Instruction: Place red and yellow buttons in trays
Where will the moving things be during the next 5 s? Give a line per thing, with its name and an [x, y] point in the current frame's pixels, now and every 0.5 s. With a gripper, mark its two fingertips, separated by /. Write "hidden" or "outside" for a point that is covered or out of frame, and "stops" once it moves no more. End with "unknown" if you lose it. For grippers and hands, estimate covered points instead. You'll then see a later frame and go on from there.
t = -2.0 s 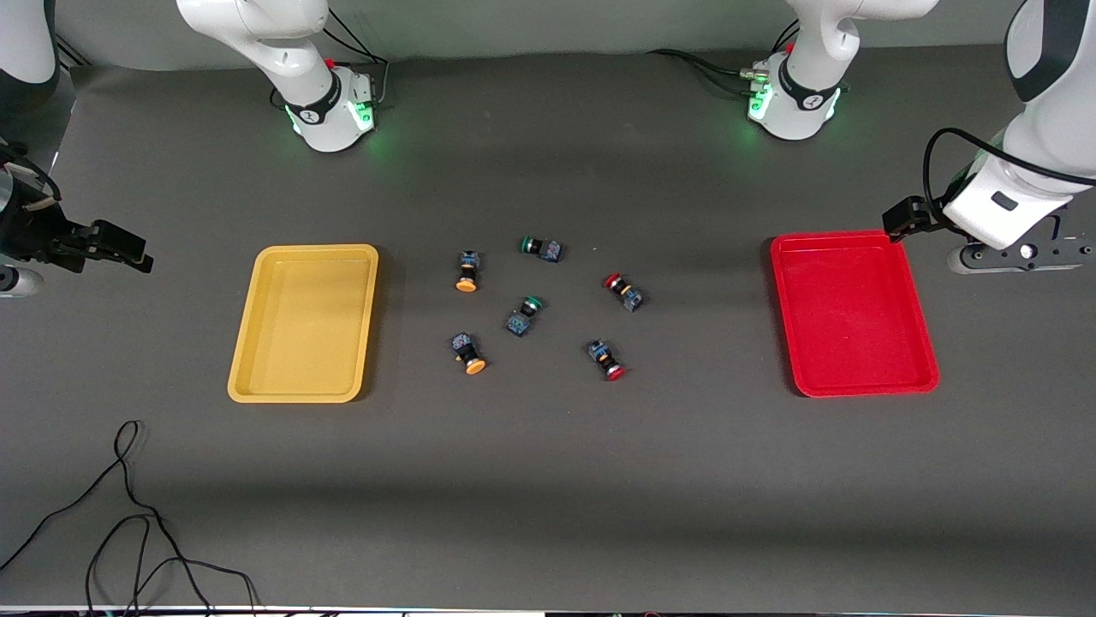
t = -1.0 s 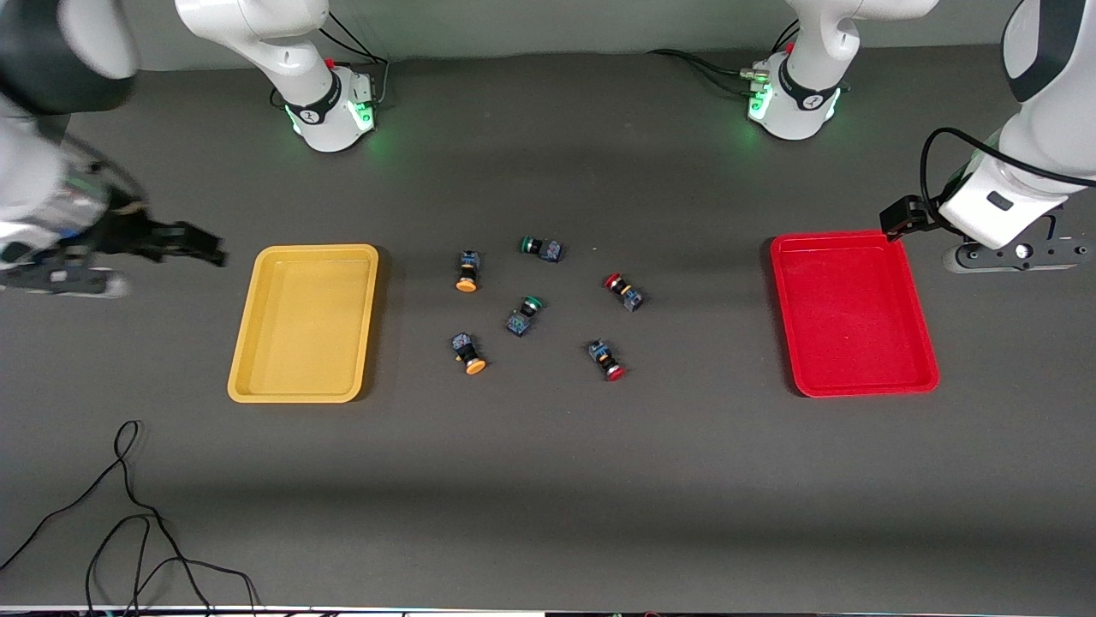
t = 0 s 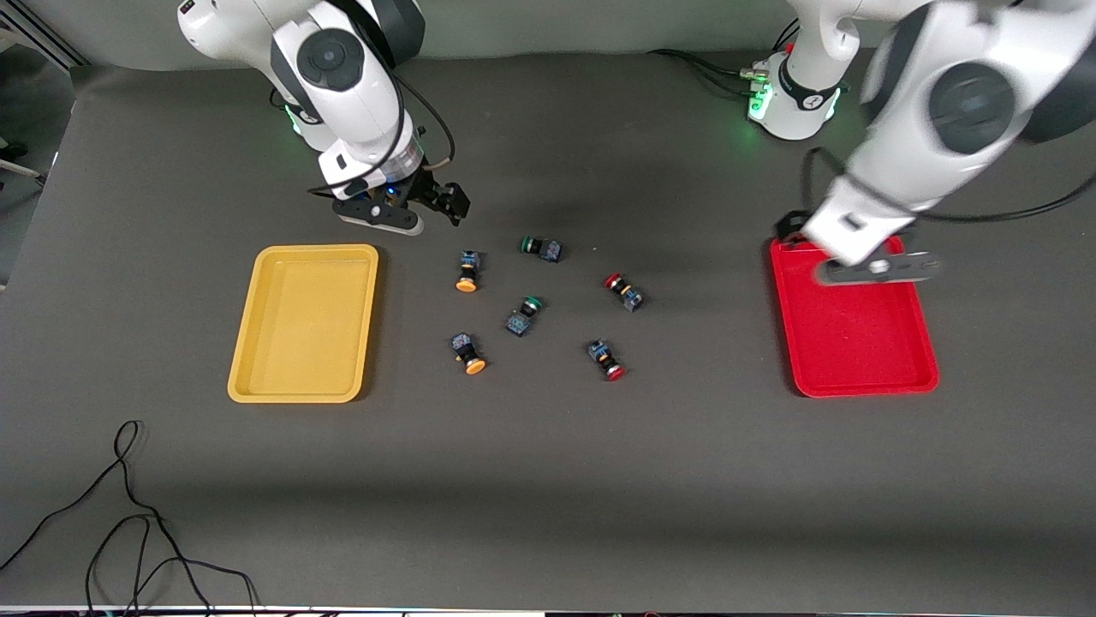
yellow push button: [468, 271] [468, 271] [468, 271] [468, 271] [434, 274] [350, 282] [243, 312] [257, 323] [273, 333] stops
red push button: [623, 291] [623, 291] [623, 291] [623, 291] [623, 291] hidden [832, 298] stops
robot's left gripper: [793, 245]/[858, 240] [669, 298]/[717, 281] [621, 311]/[656, 283] [615, 308]/[642, 284] [624, 298]/[635, 289] [759, 291]/[775, 283] [836, 301]/[852, 296] [823, 289]/[857, 280] [748, 299]/[794, 282] [629, 361]/[666, 331] [588, 380]/[619, 348]
robot's right gripper: [406, 211]/[455, 222] [427, 250]/[470, 260] [441, 265]/[481, 273] [454, 272]/[474, 276] [450, 269]/[465, 272] [359, 271]/[378, 270] [215, 314]/[234, 313] [257, 326]/[273, 324] [260, 337]/[281, 335] [229, 343]/[276, 337] [342, 330]/[394, 325]

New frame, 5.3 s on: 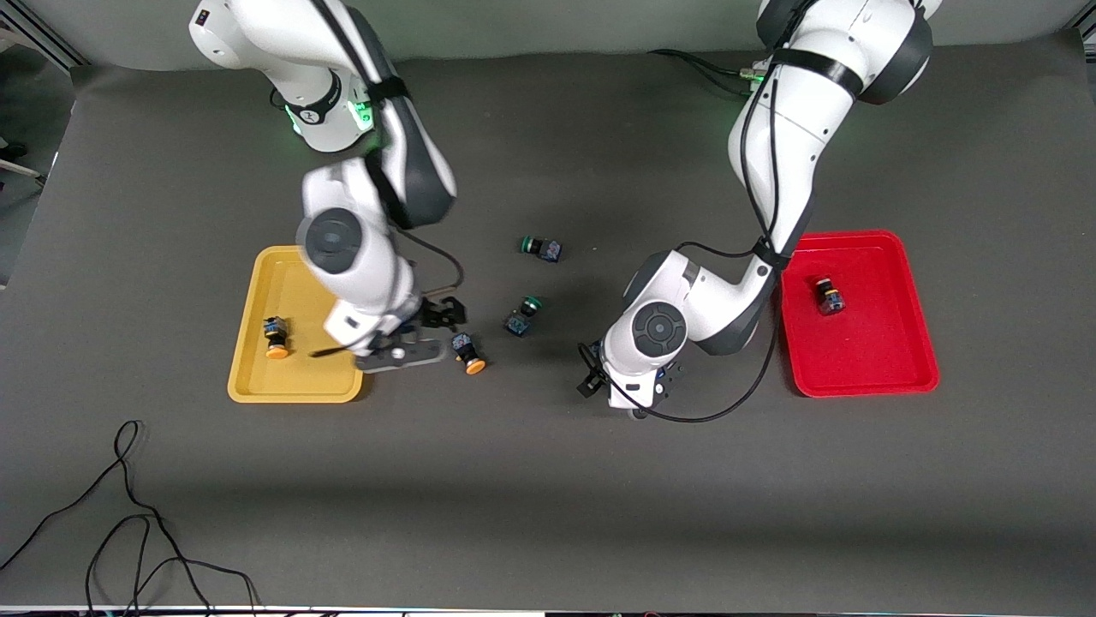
yellow push button: [468, 353] [468, 353] [467, 353] [464, 352] [461, 352] [418, 351] [330, 351] stops
red push button: [605, 360] [605, 360] hidden hidden hidden [877, 331] stops
robot's left gripper: [590, 385]/[619, 354] [600, 377]/[610, 366] [670, 344]/[683, 334] [820, 325]/[837, 319] [890, 343]/[908, 340] [872, 337]/[900, 334] [871, 316]/[924, 310] [885, 283]/[947, 273] [919, 269]/[989, 264] [936, 260]/[1010, 257] [940, 251]/[1013, 250]
robot's right gripper: [402, 338]/[453, 329] [437, 352]/[482, 341] [439, 348]/[482, 337] [440, 353]/[476, 344] [456, 351]/[474, 346] [418, 340]/[438, 335] [313, 345]/[334, 345] [294, 340]/[313, 341] [302, 343]/[333, 343] [239, 344]/[288, 345] [209, 327]/[264, 328]

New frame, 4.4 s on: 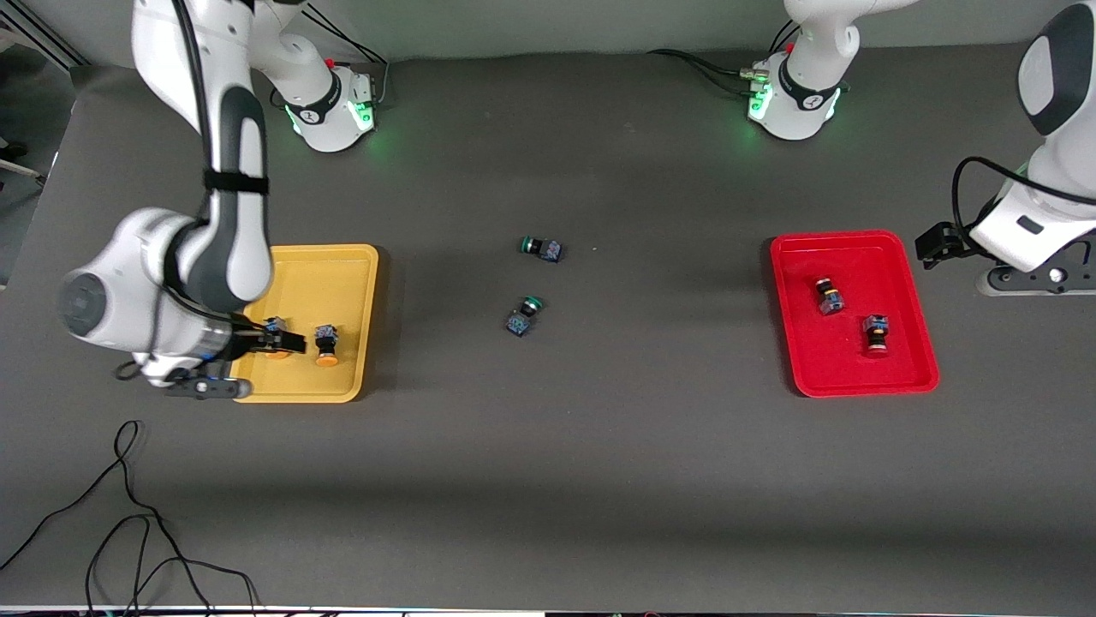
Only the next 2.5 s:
robot's left gripper: [930, 263]/[1003, 260] [933, 254]/[1005, 251] [927, 239]/[1004, 241] [954, 240]/[1033, 239] [950, 237]/[1028, 237] [942, 230]/[1019, 230]
robot's right gripper: [257, 347]/[302, 348] [222, 329]/[276, 329] [168, 320]/[224, 327] [116, 302]/[169, 307] [97, 291]/[153, 296] [94, 286]/[151, 291]

